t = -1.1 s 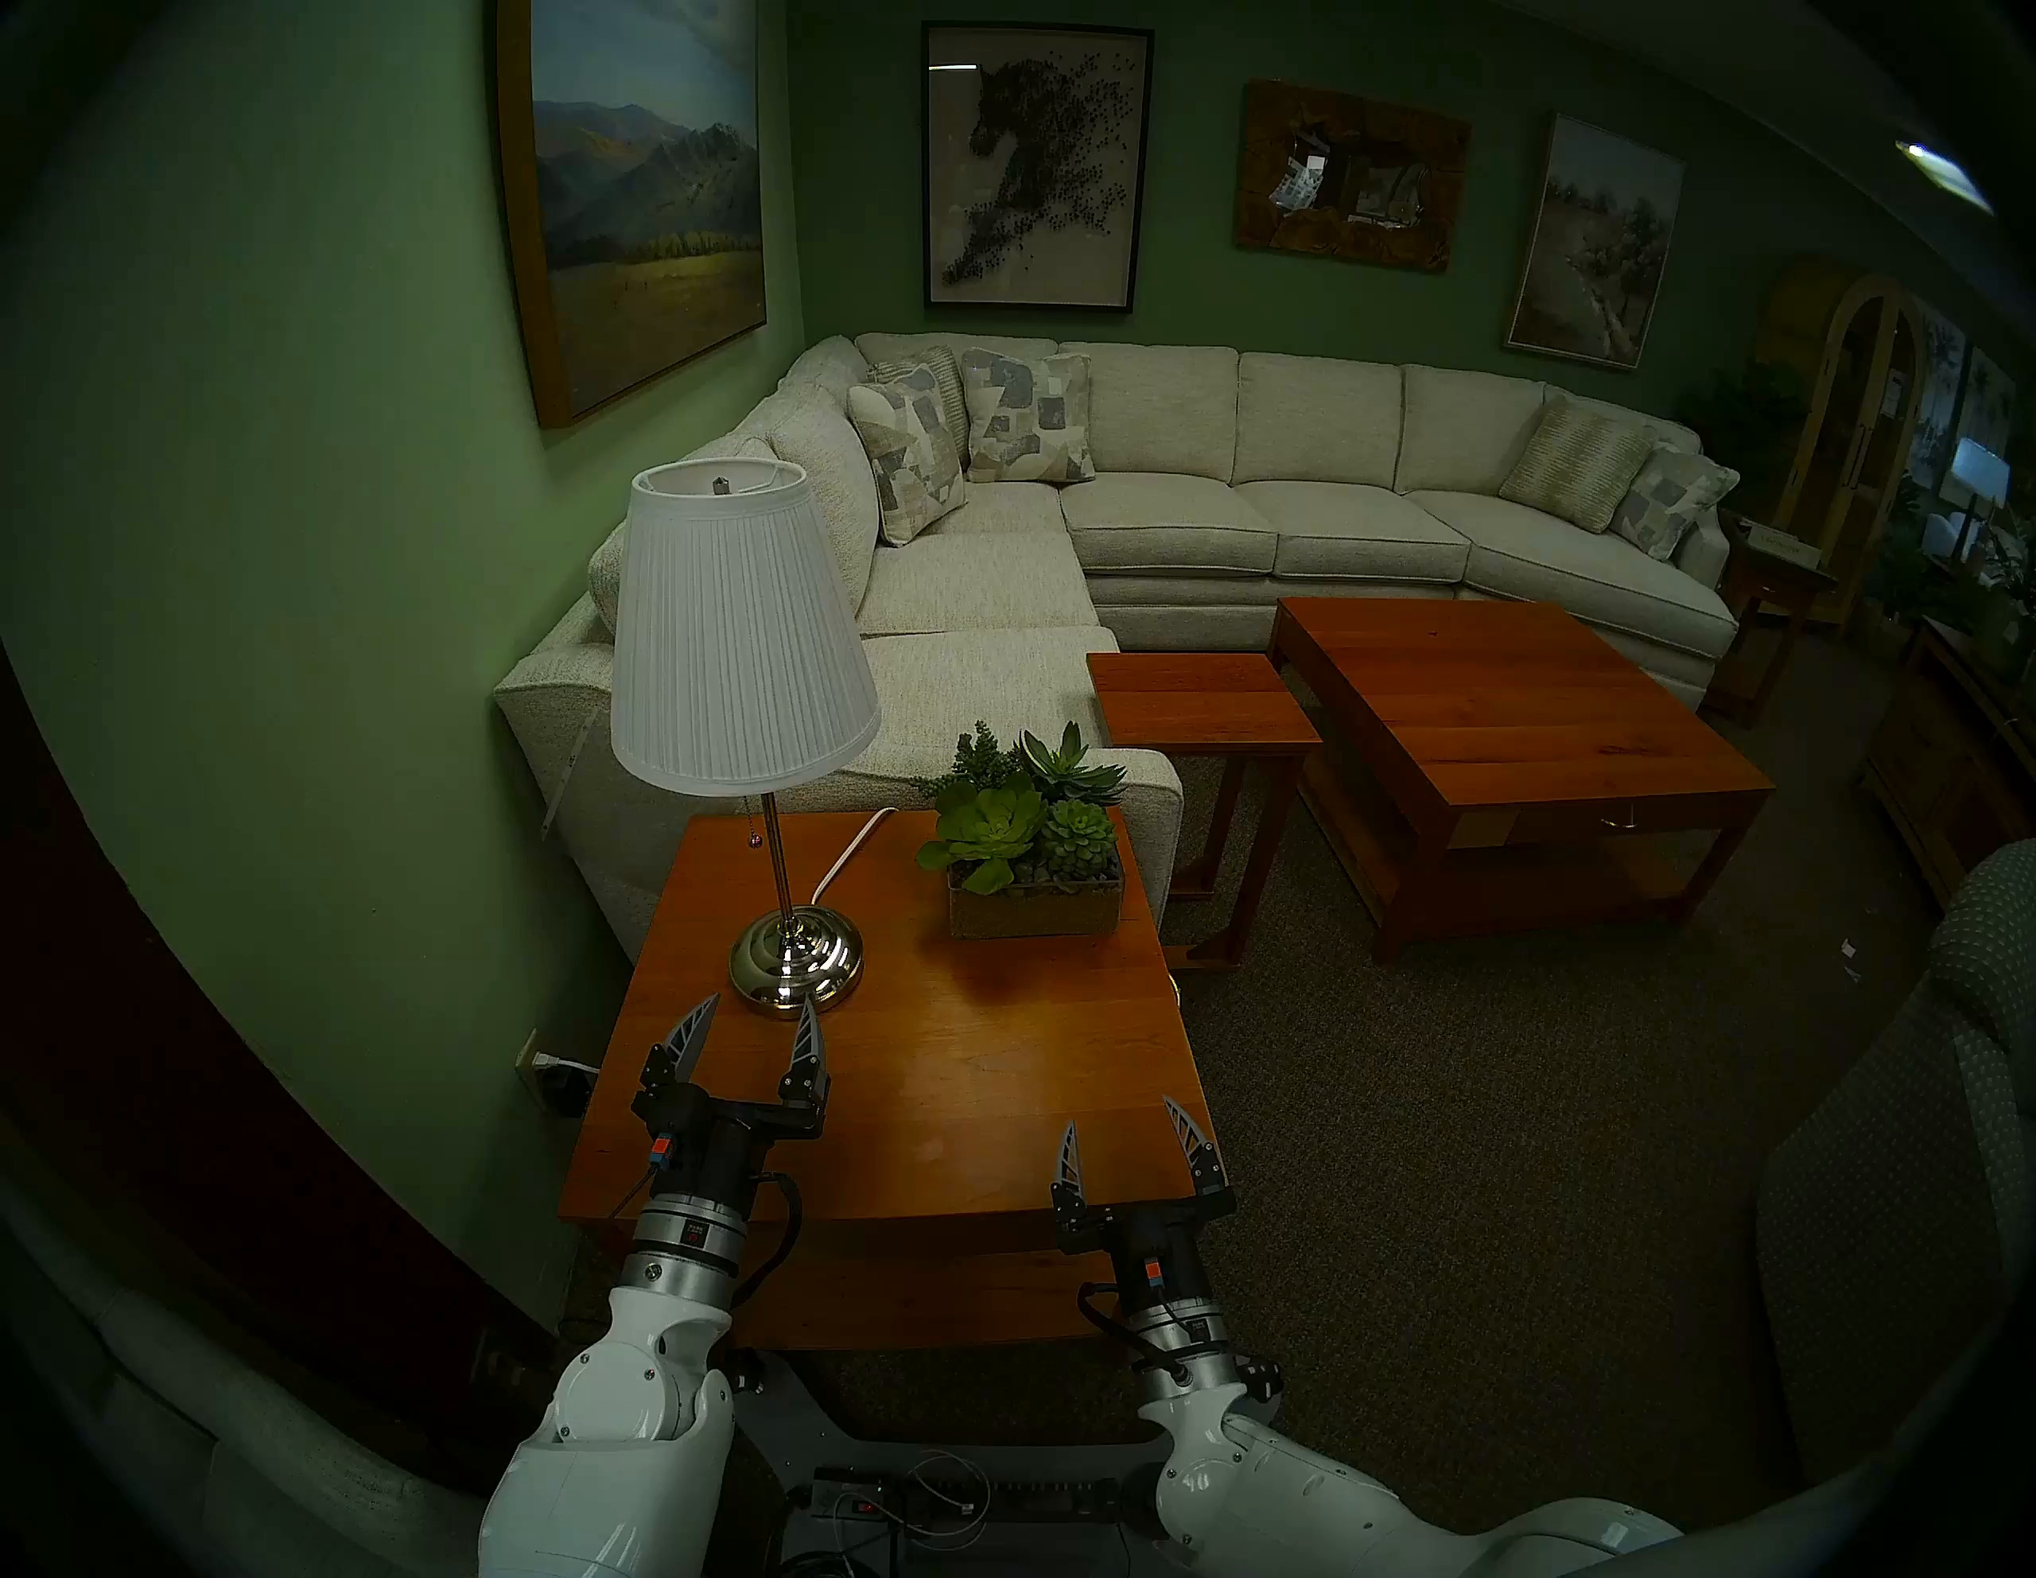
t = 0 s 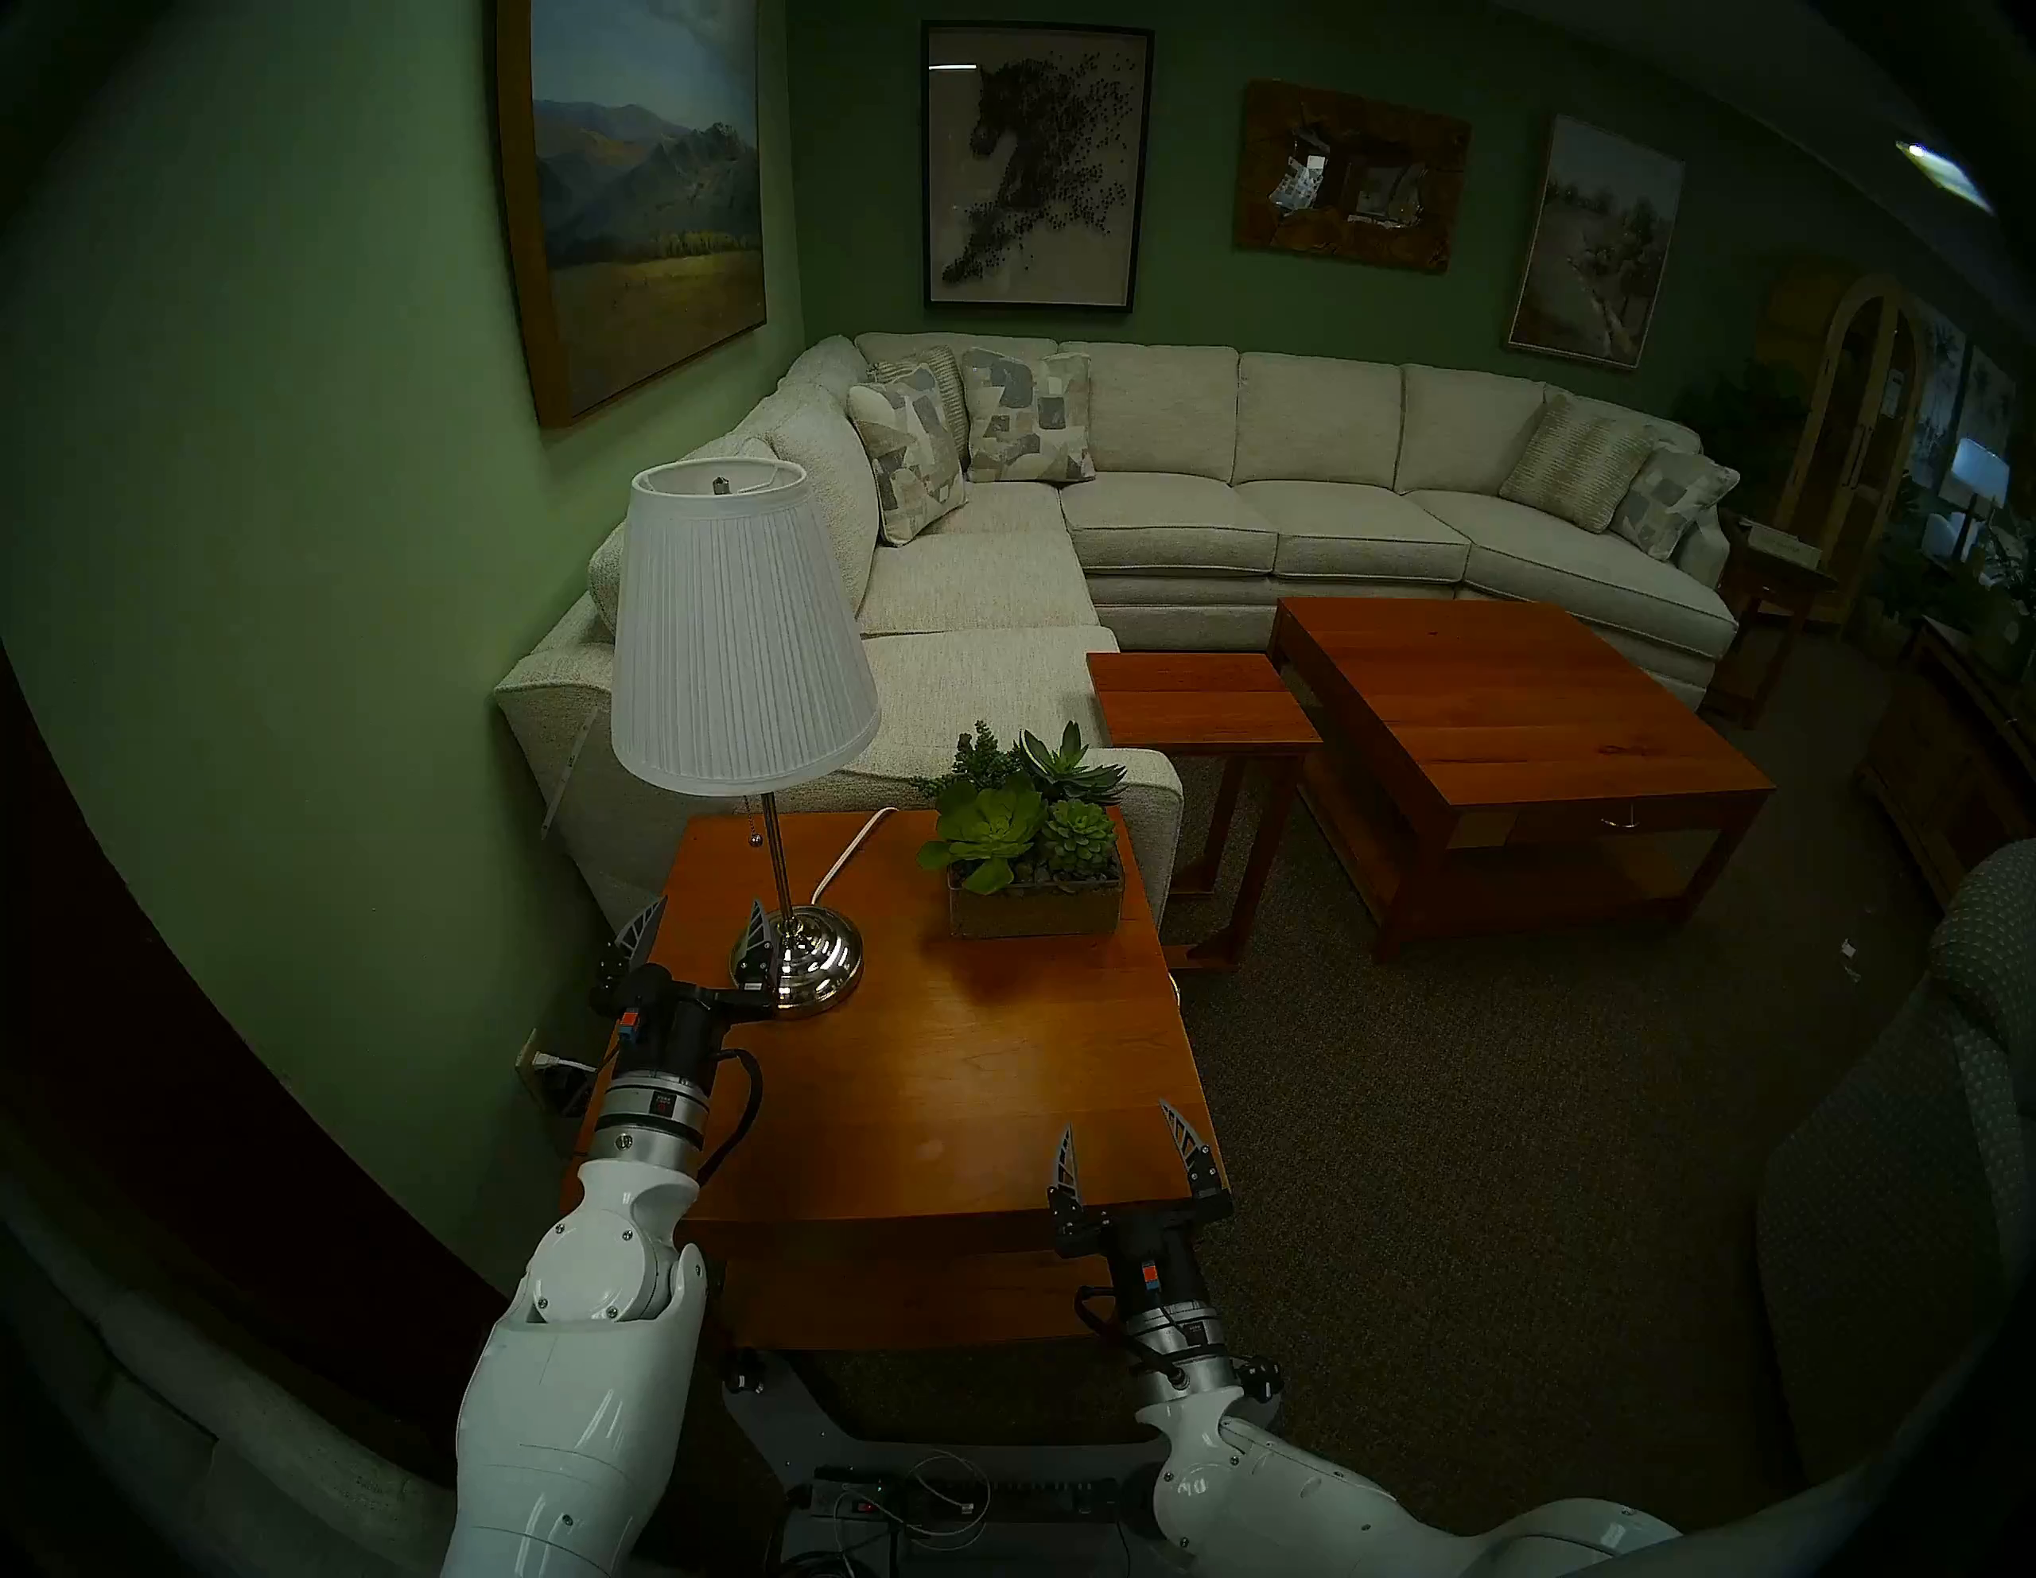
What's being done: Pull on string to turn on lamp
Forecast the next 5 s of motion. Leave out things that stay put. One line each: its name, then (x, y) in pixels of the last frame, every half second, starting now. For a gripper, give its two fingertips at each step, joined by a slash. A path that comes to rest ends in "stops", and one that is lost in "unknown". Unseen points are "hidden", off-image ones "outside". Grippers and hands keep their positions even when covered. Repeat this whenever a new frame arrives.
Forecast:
robot's left gripper: (650, 935)/(741, 935) (646, 890)/(736, 886) (659, 853)/(747, 850) (655, 829)/(742, 825) (659, 812)/(746, 810) (694, 807)/(732, 807) (711, 814)/(714, 814) (744, 861)/(747, 861) (744, 860)/(747, 860) (719, 885)/(728, 885) (650, 885)/(742, 889)

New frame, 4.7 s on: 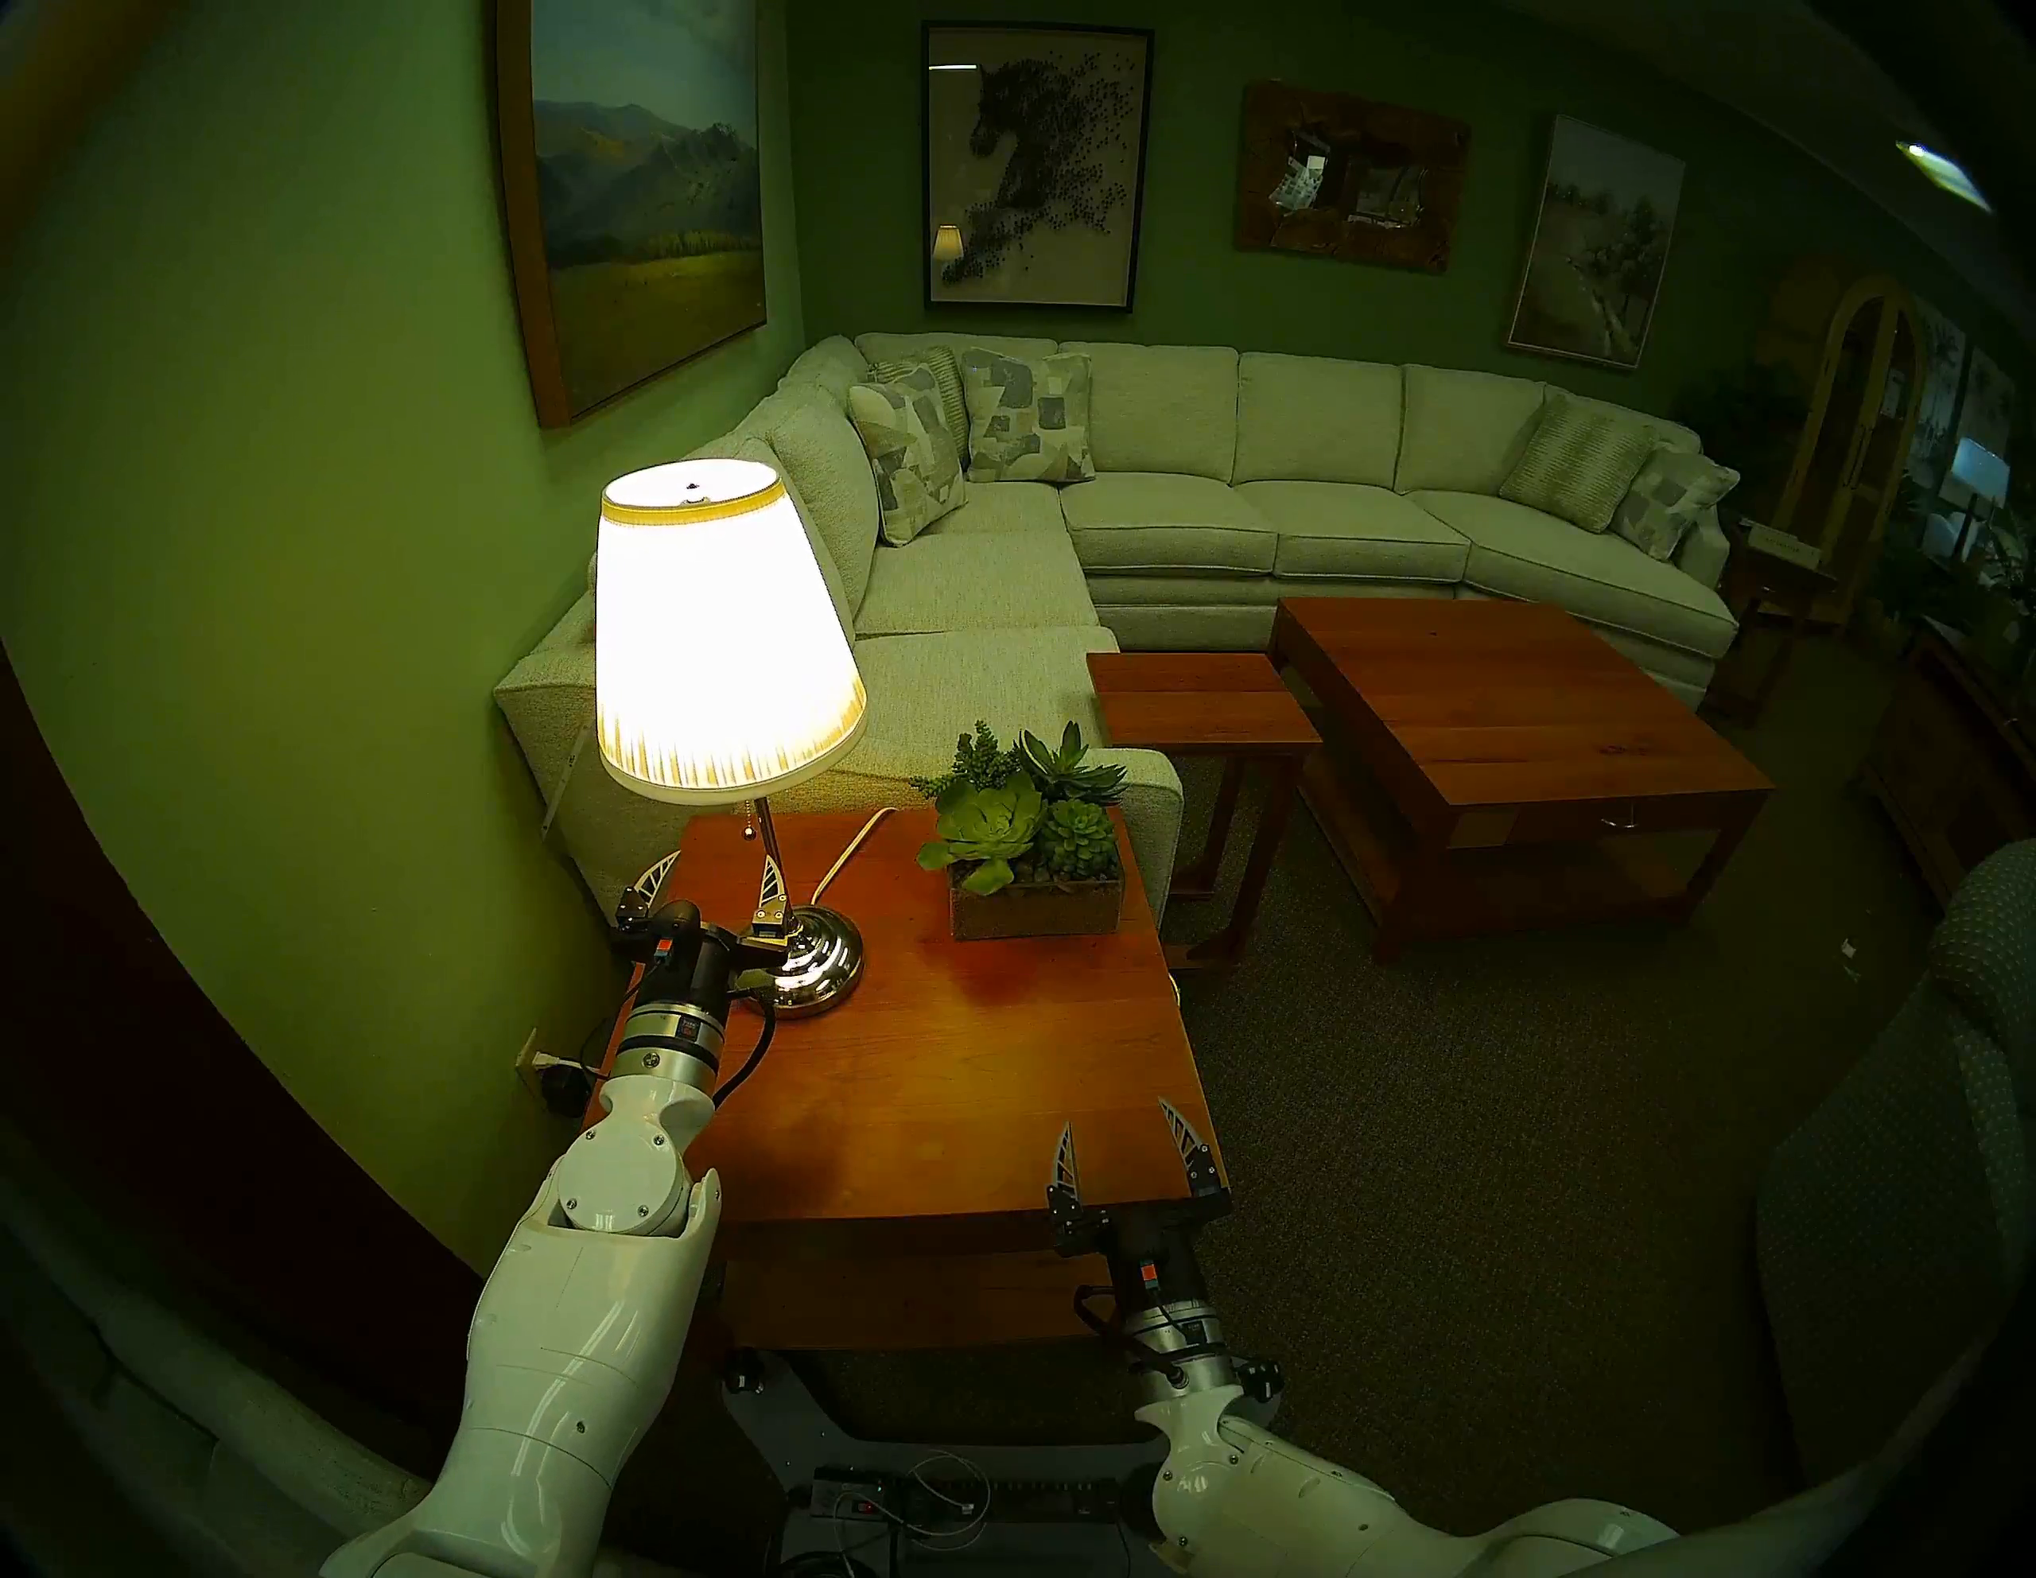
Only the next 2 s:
robot's left gripper: (696, 888)/(728, 889) (634, 903)/(727, 906) (547, 1031)/(643, 1029) (531, 1082)/(619, 1080) unknown

